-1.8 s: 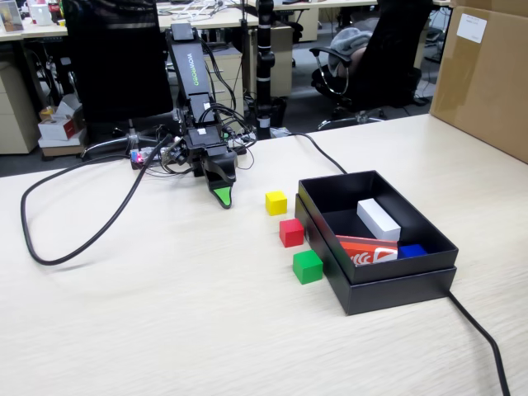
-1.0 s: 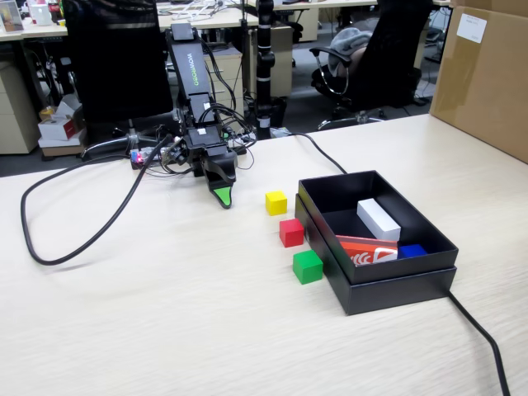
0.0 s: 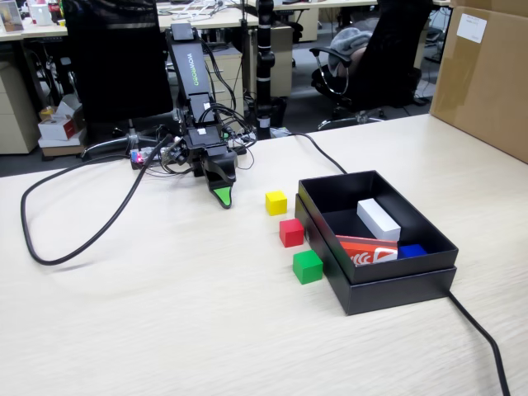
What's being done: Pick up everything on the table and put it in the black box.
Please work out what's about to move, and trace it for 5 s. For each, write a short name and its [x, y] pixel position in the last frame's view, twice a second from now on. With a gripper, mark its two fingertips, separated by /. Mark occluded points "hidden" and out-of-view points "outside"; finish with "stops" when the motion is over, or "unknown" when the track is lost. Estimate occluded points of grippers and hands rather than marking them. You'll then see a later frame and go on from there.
yellow cube: [276, 203] [276, 203] [276, 203] [276, 203] [276, 203] [276, 203] [275, 202] [272, 201] [275, 182] [305, 165] [339, 185]
black robot gripper: [227, 207]/[229, 186] [238, 193]/[243, 176] [249, 178]/[257, 166] [261, 164]/[271, 156] [265, 184]/[275, 183] [269, 197]/[279, 201] [271, 200]/[282, 208] [270, 200]/[279, 210] [274, 183]/[283, 193] [304, 164]/[317, 174] [337, 170]/[355, 177]

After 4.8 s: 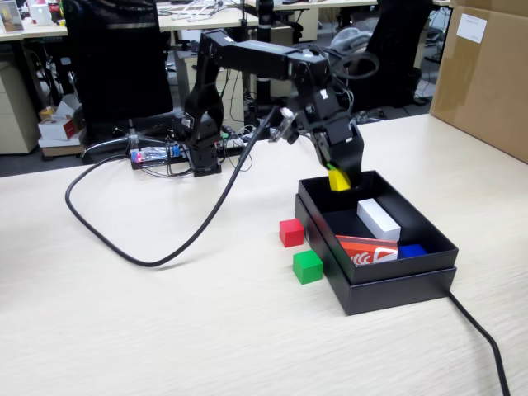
yellow cube: [340, 179] [338, 194] [337, 210] [336, 222] stops
red cube: [291, 233] [291, 233] [291, 233] [291, 233] [291, 233] [291, 233] [291, 233] [291, 233] [290, 229] [281, 213] [311, 157]
black robot gripper: [337, 175]/[354, 187] [337, 163]/[356, 160] [337, 150]/[359, 134] [321, 152]/[346, 127] [281, 191]/[302, 184] [283, 212]/[299, 215] [288, 221]/[303, 229] [288, 226]/[303, 237] [287, 226]/[297, 236] [279, 211]/[287, 223] [306, 156]/[321, 165]

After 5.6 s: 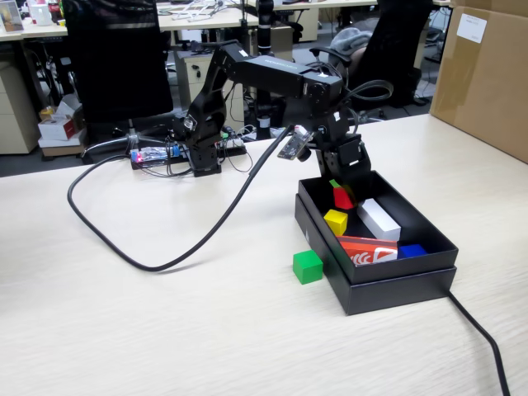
red cube: [344, 196] [354, 219] [356, 224] stops
green cube: [308, 266] [308, 266] [308, 266] [308, 266] [308, 266] [308, 266] [305, 260] [314, 245] [331, 227] [348, 208] [345, 207]
black robot gripper: [341, 193]/[359, 204] [344, 186]/[373, 184] [309, 201]/[330, 200] [287, 229]/[301, 233] [297, 254]/[314, 261] [300, 257]/[320, 266] [301, 256]/[315, 267] [310, 242]/[325, 251] [325, 220]/[346, 225] [340, 198]/[367, 198] [317, 178]/[346, 163]

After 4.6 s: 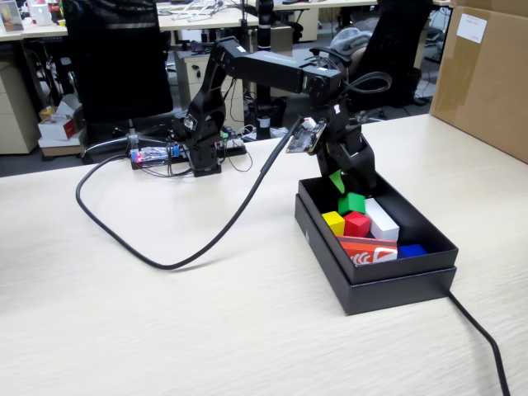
black robot gripper: [343, 193]/[371, 193] [311, 175]/[340, 156] [257, 194]/[272, 174] [238, 210]/[247, 187] [233, 211]/[236, 189] [229, 211]/[232, 190] stops

